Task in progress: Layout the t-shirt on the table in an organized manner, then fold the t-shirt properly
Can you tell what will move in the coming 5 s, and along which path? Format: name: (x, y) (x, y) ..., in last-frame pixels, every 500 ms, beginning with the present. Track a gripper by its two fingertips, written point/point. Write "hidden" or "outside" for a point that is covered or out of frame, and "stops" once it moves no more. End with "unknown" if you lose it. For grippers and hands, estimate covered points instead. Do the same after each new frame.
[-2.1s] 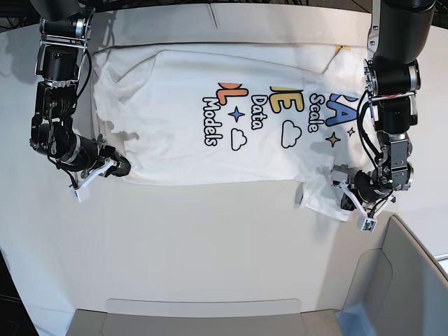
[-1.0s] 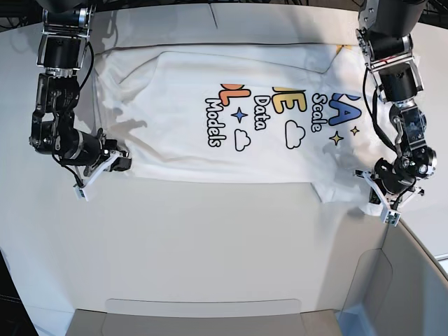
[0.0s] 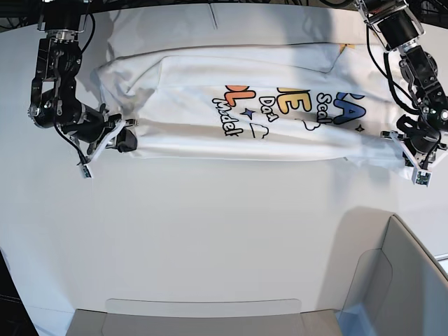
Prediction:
white printed t-shirt: (253, 105) (251, 97) (254, 93) (256, 88) (258, 85) stops
robot's left gripper: (404, 162)/(403, 162) (400, 137)/(399, 136) (407, 128)/(406, 127) (407, 120)/(405, 119) (401, 104)/(400, 104) (396, 88)/(395, 87) (397, 88)/(383, 83) (403, 99)/(385, 92) (425, 93)/(407, 89) (414, 99)/(396, 95) (414, 98)/(396, 93)
robot's right gripper: (130, 150)/(129, 150) (116, 151)/(115, 151) (119, 138)/(118, 138) (119, 126)/(118, 126) (114, 117)/(113, 117) (113, 102)/(112, 102) (116, 93)/(113, 93) (117, 92)/(112, 92) (104, 105)/(98, 105) (86, 95)/(69, 98) (88, 119)/(70, 122)

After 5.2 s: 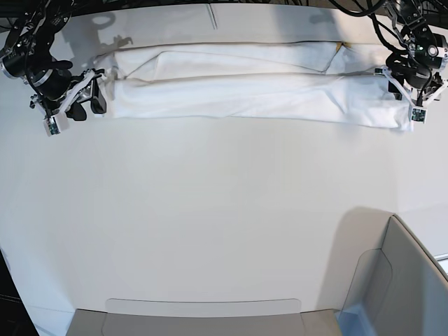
white printed t-shirt: (255, 83) (255, 83) (258, 81) (261, 79) (258, 77) (250, 77) (244, 77) (241, 76) (243, 96) (245, 115) (245, 116)
robot's left gripper: (414, 98)/(396, 93) (414, 98)/(396, 93) (414, 97)/(396, 93) (414, 98)/(396, 93) (414, 98)/(396, 93) (409, 101)/(391, 97) (409, 102)/(391, 98) (395, 106)/(380, 100) (359, 110)/(346, 103) (355, 143)/(342, 140) (354, 143)/(342, 140)
robot's right gripper: (100, 114)/(83, 118) (111, 109)/(94, 115) (122, 106)/(115, 110) (119, 87)/(118, 88) (112, 85)/(110, 86) (105, 92)/(104, 93) (106, 73)/(105, 74) (91, 82)/(90, 83) (91, 92)/(89, 93) (97, 111)/(95, 112) (121, 95)/(120, 96)

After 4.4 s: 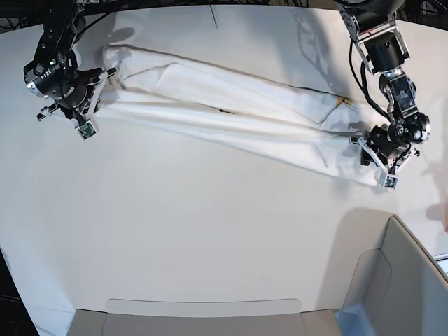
robot's right gripper: (91, 112)/(89, 112) (122, 95)/(121, 96) (125, 92)/(124, 93) (104, 78)/(103, 78) (125, 67)/(124, 68) (124, 61)/(118, 67) (85, 86)/(70, 92) (72, 109)/(56, 111) (88, 59)/(74, 62) (82, 67)/(71, 69) (109, 64)/(99, 67)

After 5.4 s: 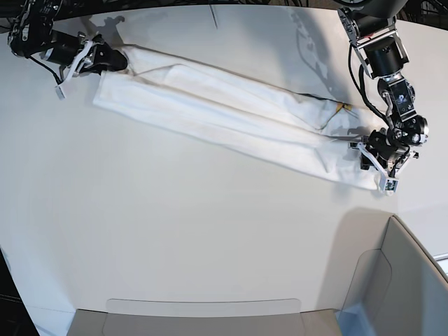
white printed t-shirt: (244, 116) (244, 116) (244, 117) (244, 117) (244, 117) (244, 117) (245, 118) (242, 124) (230, 136) (231, 125) (239, 126)
robot's left gripper: (353, 143)/(340, 140) (352, 143)/(340, 140) (348, 143)/(335, 140) (347, 143)/(335, 139) (347, 143)/(335, 139) (347, 143)/(335, 139) (348, 143)/(335, 139) (361, 136)/(347, 131) (362, 134)/(349, 129) (394, 129)/(380, 126) (398, 145)/(384, 143)
robot's right gripper: (122, 69)/(114, 71) (112, 65)/(101, 68) (107, 83)/(96, 85) (86, 80)/(76, 79) (95, 86)/(85, 84) (119, 88)/(109, 86) (116, 89)/(113, 89) (94, 128)/(93, 127) (69, 157)/(68, 157) (71, 155)/(69, 155) (66, 160)/(65, 160)

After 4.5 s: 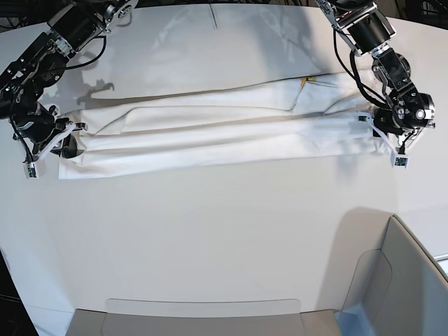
white printed t-shirt: (231, 125) (239, 126) (248, 126) (264, 124) (269, 122) stops
robot's left gripper: (394, 129)/(380, 126) (398, 145)/(384, 143) (425, 129)/(411, 129) (420, 120)/(406, 119) (420, 118)/(406, 117) (416, 116)/(403, 115) (416, 116)/(402, 115) (412, 116)/(398, 116) (411, 116)/(398, 115) (411, 112)/(397, 111) (408, 116)/(391, 116)
robot's right gripper: (71, 155)/(69, 155) (66, 160)/(65, 160) (117, 171)/(115, 172) (208, 158)/(207, 160) (246, 136)/(245, 138) (253, 152)/(251, 154) (266, 124)/(260, 139) (264, 139)/(258, 151) (242, 130)/(241, 131) (255, 131)/(255, 131) (201, 141)/(200, 141)

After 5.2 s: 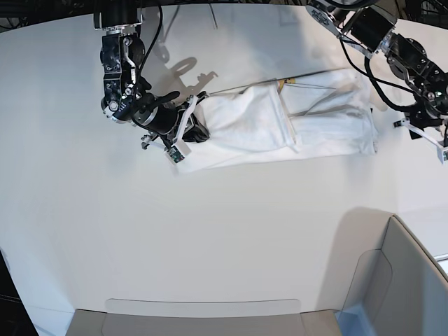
white printed t-shirt: (271, 121) (271, 121) (272, 122) (273, 122) (295, 129) (313, 138) (305, 144) (286, 146) (280, 148) (283, 150) (278, 152)
robot's left gripper: (430, 125)/(413, 128) (392, 120)/(380, 123) (374, 115)/(363, 117) (359, 115)/(348, 116) (370, 122)/(367, 123) (396, 161)/(393, 161) (339, 155)/(336, 154) (297, 160)/(294, 158) (266, 165)/(263, 162) (307, 187)/(304, 185) (296, 204)/(293, 201)
robot's right gripper: (202, 141)/(201, 141) (202, 140)/(202, 140) (204, 140)/(203, 141) (202, 140)/(202, 141) (201, 145)/(201, 145) (210, 147)/(210, 148) (225, 137)/(224, 137) stops

